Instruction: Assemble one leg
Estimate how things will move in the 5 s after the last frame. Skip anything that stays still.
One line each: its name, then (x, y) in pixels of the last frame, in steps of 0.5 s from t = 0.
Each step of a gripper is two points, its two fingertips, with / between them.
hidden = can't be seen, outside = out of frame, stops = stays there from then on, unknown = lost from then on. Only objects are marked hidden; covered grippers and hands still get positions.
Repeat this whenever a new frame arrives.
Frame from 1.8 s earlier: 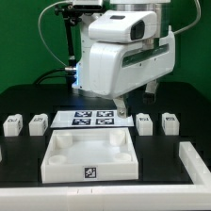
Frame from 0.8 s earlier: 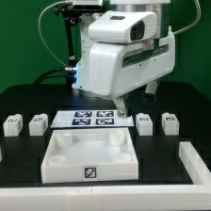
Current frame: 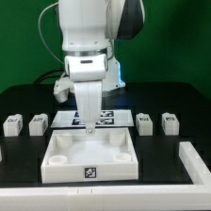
white square tabletop: (90, 155) (90, 155) (88, 156) (88, 157) (99, 162) (130, 165) (142, 166) stops
gripper: (92, 129)/(94, 117) (92, 144)/(93, 131) (92, 139)/(92, 136) (92, 138)/(92, 137) (102, 143)/(102, 142) (139, 149)/(139, 147) (138, 150)/(137, 148) (139, 156)/(136, 142) (139, 157)/(136, 142) (145, 124)/(147, 112) (160, 117)/(179, 109)

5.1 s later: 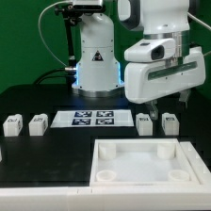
white table leg with tags: (170, 124) (170, 124) (170, 124) (170, 124) (170, 124) (173, 123) (175, 123) (172, 107) (175, 100) (173, 94) (178, 84)
gripper: (159, 118)/(180, 110) (168, 115)/(197, 111) (159, 113)/(187, 110) (161, 112)/(189, 111) (163, 119)/(190, 119) (162, 124)/(188, 123) (169, 123)/(181, 123) (168, 118)/(180, 117) (168, 93)/(181, 91) (165, 94)/(180, 91) (168, 77)/(186, 75)

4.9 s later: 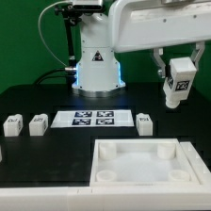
white table leg with tags: (179, 82) (175, 92) (180, 120) (183, 144) (182, 149) (180, 153) (179, 153) (179, 153) (179, 153) (179, 153) (181, 152)
gripper: (169, 76)/(187, 74) (166, 81)/(183, 79) (170, 117)/(189, 114) (172, 135)/(191, 132) (170, 145)/(188, 141) (167, 146)/(188, 143) (158, 148)/(197, 141) (156, 140)/(197, 133) (158, 143)/(200, 135) (159, 148)/(200, 138) (172, 144)/(193, 143)

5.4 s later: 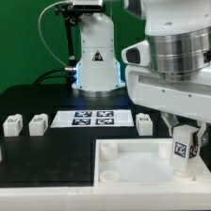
gripper: (177, 138)/(195, 142) (182, 139)/(194, 146) (173, 140)/outside (160, 149)/(201, 141) (171, 148)/(194, 143) (171, 145)/(191, 146) (177, 142)/(187, 150) (172, 138)/(197, 154) (164, 143)/(208, 148) (158, 150)/(201, 147) (173, 147)/(191, 150)

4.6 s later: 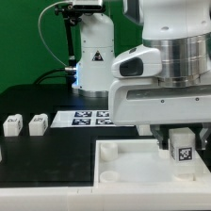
gripper: (162, 150)/(200, 148) (174, 147)/(191, 152) (183, 145)/(185, 155) (174, 141)/(199, 158) (167, 146)/(209, 154) (175, 150)/(206, 151) (175, 149)/(193, 153) (188, 150)/(193, 159) (180, 149)/(200, 164) (171, 149)/(209, 157) (165, 152)/(202, 154)

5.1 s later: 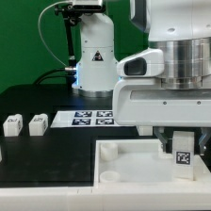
gripper: (169, 152)/(197, 154) (173, 151)/(190, 156) (182, 150)/(186, 158) (171, 148)/(202, 159) (163, 153)/(208, 155) (173, 153)/(203, 152) (176, 152)/(194, 156) (181, 151)/(186, 158) (171, 154)/(202, 162) (168, 156)/outside (171, 158)/(200, 156)

